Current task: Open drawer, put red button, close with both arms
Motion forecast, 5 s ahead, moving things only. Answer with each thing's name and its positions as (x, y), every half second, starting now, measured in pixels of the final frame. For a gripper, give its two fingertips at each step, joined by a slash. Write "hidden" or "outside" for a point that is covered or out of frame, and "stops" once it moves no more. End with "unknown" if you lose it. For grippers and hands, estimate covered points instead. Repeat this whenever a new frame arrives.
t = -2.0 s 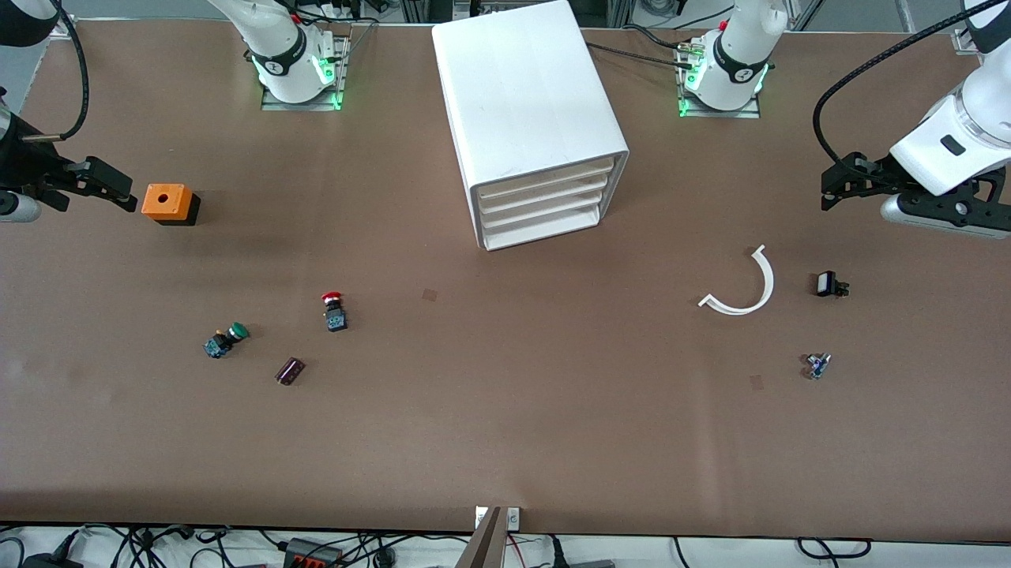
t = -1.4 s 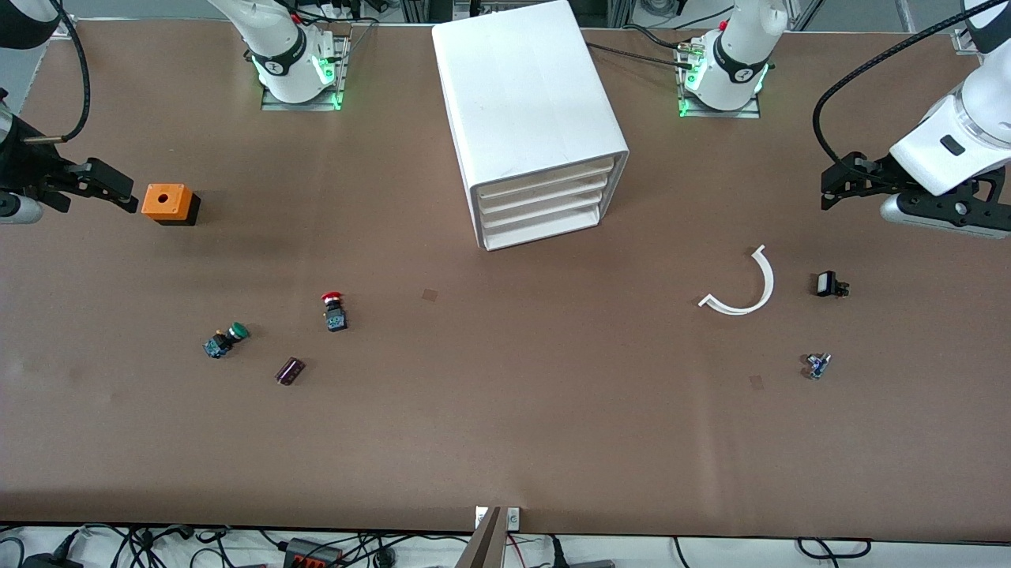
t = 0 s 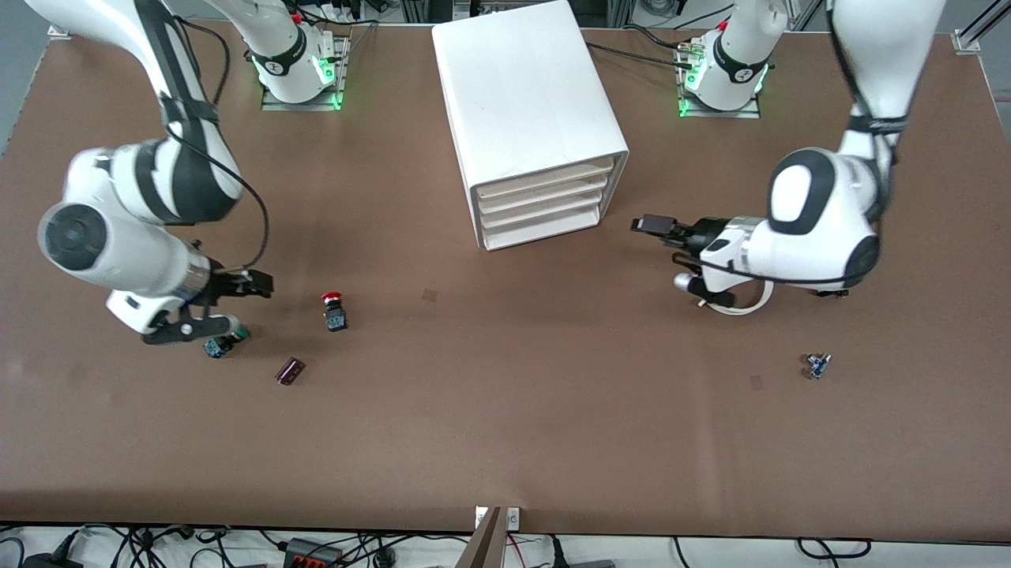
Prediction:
red push button: (335, 311) (335, 311) (335, 311) (335, 311) (335, 311) (334, 313) (334, 320) (395, 294) (496, 237) (548, 215) (554, 218)
white drawer: (531, 120) (531, 120) (531, 120) (534, 136) (537, 152) (542, 175) (549, 208) (551, 219) stops
robot's left gripper: (631, 225)/(660, 240) (597, 224)/(608, 248) (578, 193)/(583, 214) (570, 183)/(574, 197) (567, 188)/(567, 191) (574, 231)/(575, 234) (591, 261)/(594, 270) (658, 266)/(669, 293) (697, 259)/(731, 276) (743, 272)/(789, 286) (764, 286)/(814, 299)
robot's right gripper: (217, 301)/(266, 294) (282, 319)/(325, 308) (304, 317)/(345, 305) (308, 315)/(348, 303) (320, 313)/(348, 303) (325, 311)/(341, 306) (316, 333)/(334, 327) (370, 327)/(390, 317) (489, 261)/(508, 250) (530, 237)/(548, 228) (531, 239)/(549, 231)

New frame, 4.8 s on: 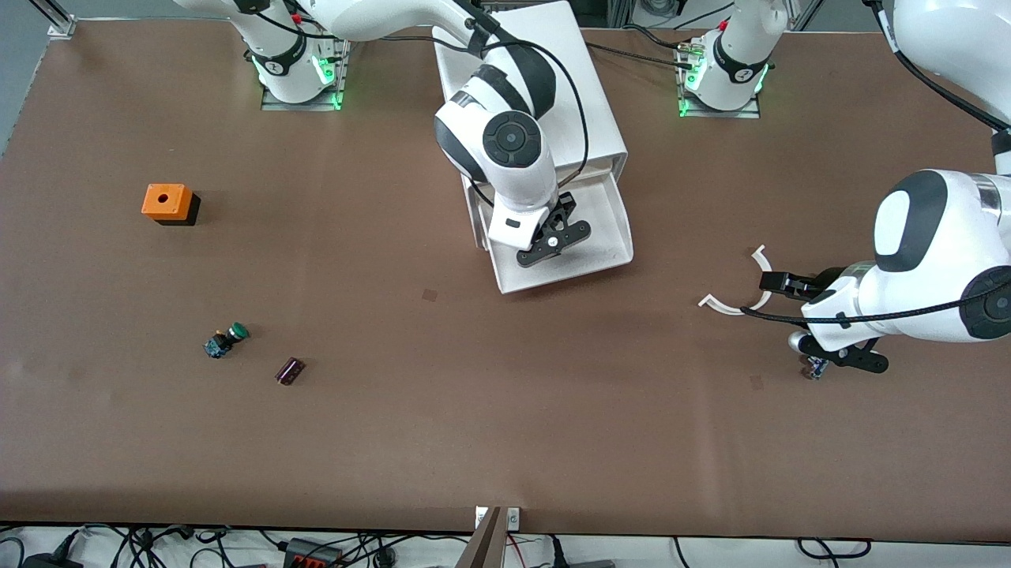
red push button: (554, 216) (553, 222) (545, 241) (545, 241) (545, 241) (538, 211) hidden hidden hidden hidden hidden
white drawer: (551, 219) (551, 219) (551, 219) (551, 219) (551, 219) (543, 187) (534, 138) (531, 123) stops
robot's left gripper: (764, 284)/(814, 298) (753, 290)/(803, 299) (725, 301)/(775, 304) (617, 318)/(662, 312) (561, 303)/(603, 297) (545, 255)/(587, 251) (537, 224)/(579, 221) (537, 208)/(579, 205) (573, 246)/(617, 240) (670, 275)/(723, 272) (744, 264)/(804, 269)
robot's right gripper: (532, 238)/(550, 229) (524, 242)/(555, 228) (470, 281)/(522, 272) (321, 326)/(373, 326) (167, 347)/(219, 343) (104, 313)/(159, 312) (74, 300)/(133, 300) (26, 250)/(93, 252) (44, 238)/(110, 239) (37, 227)/(104, 230) (57, 205)/(120, 207)

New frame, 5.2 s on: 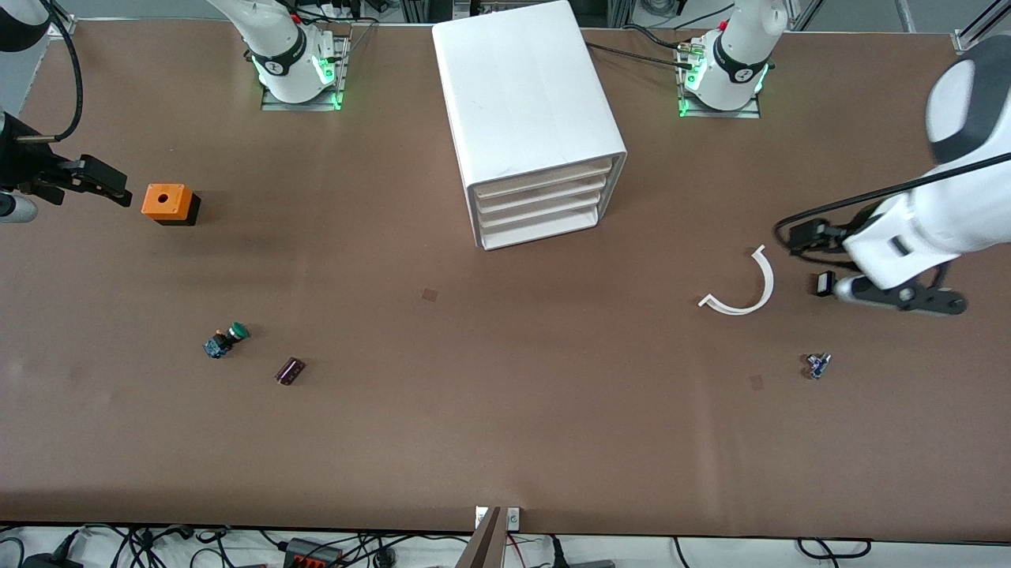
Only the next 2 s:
robot's left gripper: (792, 250)/(853, 259) (872, 219)/(937, 224) (866, 204)/(930, 210) (863, 203)/(927, 210) (855, 202)/(920, 211)

